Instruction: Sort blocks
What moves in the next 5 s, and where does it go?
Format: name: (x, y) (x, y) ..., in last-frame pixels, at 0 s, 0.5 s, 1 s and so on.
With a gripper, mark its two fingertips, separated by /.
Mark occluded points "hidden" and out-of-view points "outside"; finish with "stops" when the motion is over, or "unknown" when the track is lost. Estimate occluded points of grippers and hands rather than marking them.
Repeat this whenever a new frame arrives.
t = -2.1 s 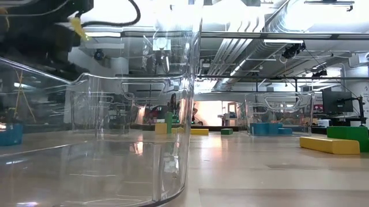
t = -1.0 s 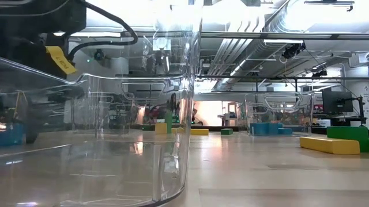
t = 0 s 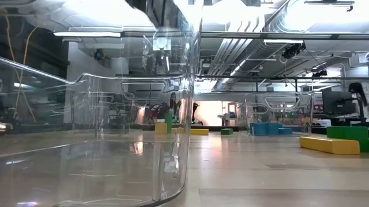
short blue block: hidden (253, 62) (266, 120) (267, 129) stops
long blue block: hidden hidden hidden hidden hidden hidden hidden hidden (90, 37) (144, 60) (213, 89)
robot's left gripper: (195, 19)/(197, 16) (256, 51)/(262, 48) (245, 53)/(253, 50) outside outside outside outside outside (47, 36)/(45, 31) (186, 32)/(188, 28) (244, 54)/(249, 49)

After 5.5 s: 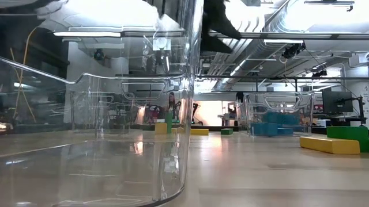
long blue block: (281, 118) (287, 129) stops
green wedge block: hidden hidden hidden hidden hidden hidden hidden hidden (340, 81) (227, 109) (115, 137)
robot's left gripper: (231, 43)/(239, 29) outside outside outside outside outside outside outside outside outside outside
robot's right gripper: outside outside/(297, 18) outside outside outside outside outside/(367, 137) outside/(368, 151) (328, 83)/(318, 87) (150, 0)/(154, 15) (162, 12)/(169, 39)

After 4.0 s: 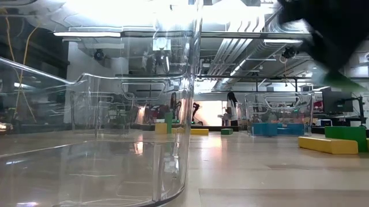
green wedge block: (340, 81) (227, 109) (115, 137) (114, 138) stops
green rectangular block: (345, 139) (345, 139) (345, 139) (345, 139) (345, 139) (344, 139) (310, 90) (162, 38) (158, 82) (154, 125) (153, 134)
robot's right gripper: (328, 83)/(318, 87) (150, 0)/(154, 15) (162, 12)/(169, 39) (359, 63)/(327, 75) (366, 131)/(327, 129) (365, 157)/(332, 149) (313, 103)/(302, 102) (156, 20)/(159, 35) outside/(209, 20) outside outside

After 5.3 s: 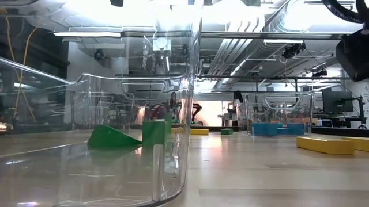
long green block: hidden hidden hidden (88, 141) (72, 147) stops
robot's right gripper: outside (280, 66)/(276, 71) (161, 14)/(163, 26) (181, 39)/(181, 46) (194, 65)/(193, 71) (190, 61)/(190, 69) (188, 60)/(187, 67) (180, 55)/(180, 63) (178, 54)/(180, 63) (174, 50)/(177, 61) (173, 49)/(177, 60)

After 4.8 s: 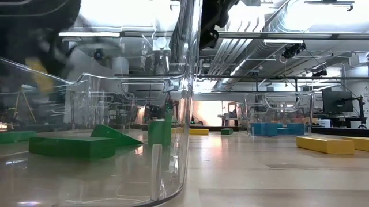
long green block: (14, 137) (15, 137) (15, 137) (15, 136) (13, 132) hidden (116, 45) (112, 141) stops
robot's left gripper: outside outside outside/(14, 108) outside/(25, 125) (30, 94)/(35, 93) outside outside outside outside outside outside
robot's right gripper: (174, 49)/(177, 60) (174, 50)/(177, 60) (173, 53)/(176, 62) (173, 53)/(176, 62) (186, 17)/(190, 30) outside/(206, 2) outside/(205, 6) (182, 58)/(192, 66) (170, 105)/(181, 110) (163, 113)/(175, 119) (160, 112)/(171, 118)

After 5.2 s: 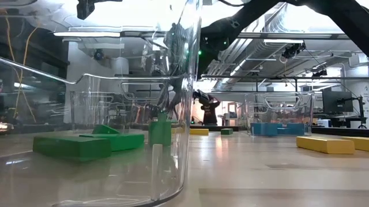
green block: (163, 123) (163, 123) (163, 123) (163, 123) (164, 125) (165, 126) (165, 127) (166, 127) (163, 108) (153, 61) (143, 14)
robot's right gripper: (159, 106)/(170, 111) (155, 83)/(161, 86) (158, 106)/(158, 106) (162, 112)/(162, 112) (170, 115)/(170, 115) (170, 112)/(170, 112) (160, 112)/(169, 114) (159, 125)/(170, 127) (170, 134)/(178, 134) (173, 94)/(179, 94) (164, 18)/(164, 33)

